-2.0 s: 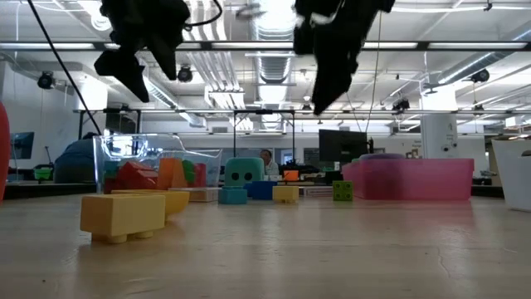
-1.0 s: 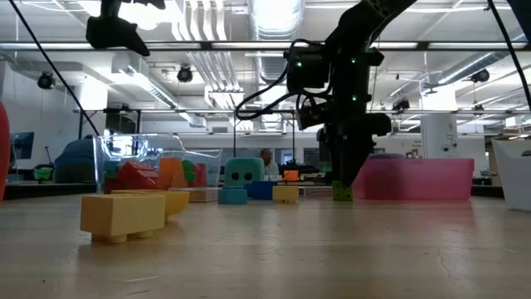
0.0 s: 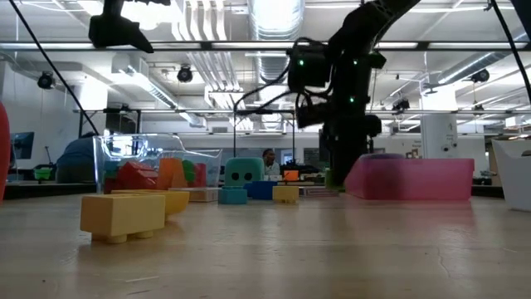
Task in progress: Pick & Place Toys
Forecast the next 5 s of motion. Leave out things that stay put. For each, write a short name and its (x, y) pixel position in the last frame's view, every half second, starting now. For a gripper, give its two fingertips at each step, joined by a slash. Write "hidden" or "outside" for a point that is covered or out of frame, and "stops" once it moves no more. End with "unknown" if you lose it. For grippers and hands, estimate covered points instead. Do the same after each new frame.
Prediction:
green toy brick: (335, 180) (299, 86) hidden hidden hidden hidden hidden hidden (169, 99) (152, 143) (150, 159)
robot's left gripper: (152, 53)/(168, 8) outside outside outside outside outside outside (232, 22)/(236, 7) (163, 113)/(174, 108) (147, 149)/(159, 150) (144, 165)/(155, 167)
robot's right gripper: (335, 184)/(334, 183) (286, 56)/(286, 60) outside outside outside outside outside outside outside/(295, 1) outside/(300, 15) outside/(303, 19)

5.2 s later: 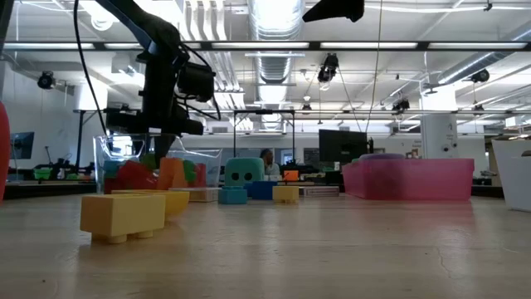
robot's left gripper: (145, 165)/(157, 167) (144, 166)/(158, 167) (140, 165)/(162, 168) (147, 144)/(171, 142) (184, 117)/(197, 109) (176, 115)/(198, 103) (164, 78)/(186, 60) (161, 70)/(181, 51) (158, 68)/(179, 47) (154, 50)/(173, 24) (154, 47)/(174, 21)
robot's right gripper: outside/(302, 19) outside/(302, 19) outside/(302, 19) outside/(302, 19) outside/(326, 22) (345, 14)/(361, 43) (311, 81)/(333, 96) (294, 119)/(298, 128) (294, 145)/(294, 154) (305, 164)/(304, 172) (315, 175)/(316, 187)

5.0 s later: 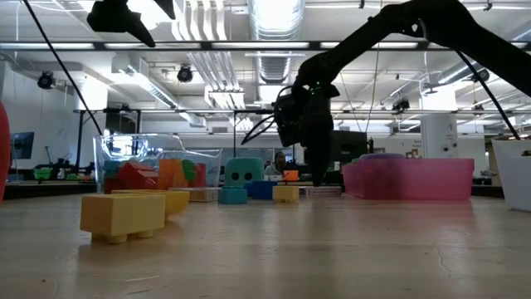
playing card box: (321, 192) (327, 194) (325, 194) (324, 194) (323, 194) (322, 194) (320, 185) (330, 145) (381, 84) (459, 46) (512, 72)
robot's left gripper: (154, 47)/(174, 21) (153, 47)/(173, 20) (153, 45)/(173, 18) (155, 43)/(175, 15) (157, 42)/(177, 13) (159, 39)/(179, 9) (159, 39)/(179, 9) (152, 44)/(171, 15) (156, 47)/(174, 20) (156, 45)/(173, 16) (172, 21)/outside
robot's right gripper: (315, 175)/(316, 187) (318, 162)/(319, 185) (302, 144)/(292, 154) (316, 178)/(301, 177) (321, 189)/(302, 186) (323, 210)/(303, 206) (315, 198)/(306, 197) (316, 152)/(314, 160) (357, 64)/(371, 92) (431, 49)/(464, 69) (504, 78)/outside

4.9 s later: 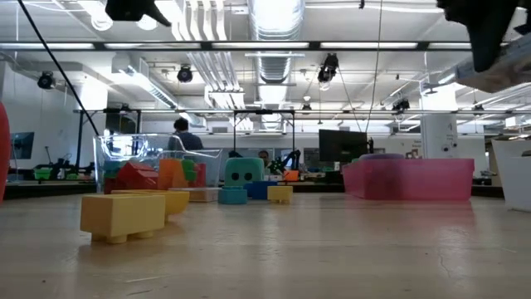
playing card box: (508, 64) (529, 106) hidden (526, 151) (526, 153) stops
robot's left gripper: (169, 27)/outside (177, 21)/outside (177, 23)/outside (177, 24)/outside (177, 24)/outside (177, 24)/outside (172, 27)/outside (167, 39)/(185, 13) (148, 11)/outside (113, 33)/outside (60, 91)/outside
robot's right gripper: (491, 71)/outside outside outside outside outside outside outside outside (497, 20)/(503, 45) outside/(499, 32) outside

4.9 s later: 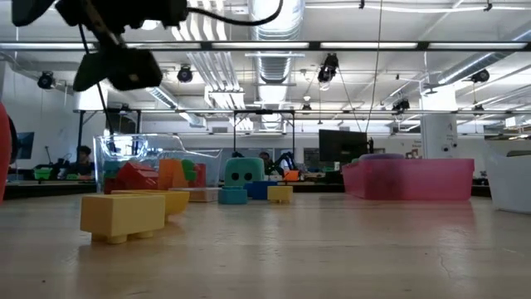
large red foam die: (0, 151) (0, 151) (0, 151) (0, 151) (0, 151) (3, 124) (90, 47) hidden hidden hidden hidden
robot's left gripper: (78, 89)/(16, 25) (29, 86)/outside (30, 136)/outside outside outside outside (45, 23)/outside outside outside outside outside

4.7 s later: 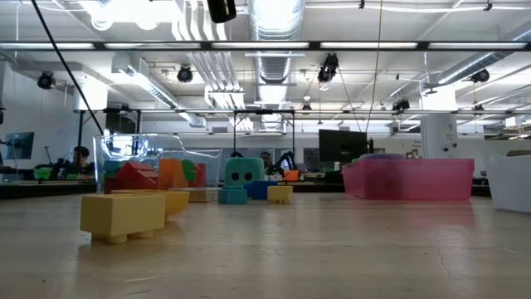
large red foam die: hidden hidden hidden hidden hidden hidden hidden (350, 36) (388, 86) (407, 123) (408, 136)
robot's left gripper: outside outside outside outside outside outside (255, 7)/outside (234, 5)/outside (224, 15)/outside (223, 19)/outside (221, 21)/outside
robot's right gripper: outside outside outside outside outside outside outside (352, 18)/(354, 23) (386, 75)/(390, 75) (398, 112)/(400, 110) (410, 131)/(409, 128)

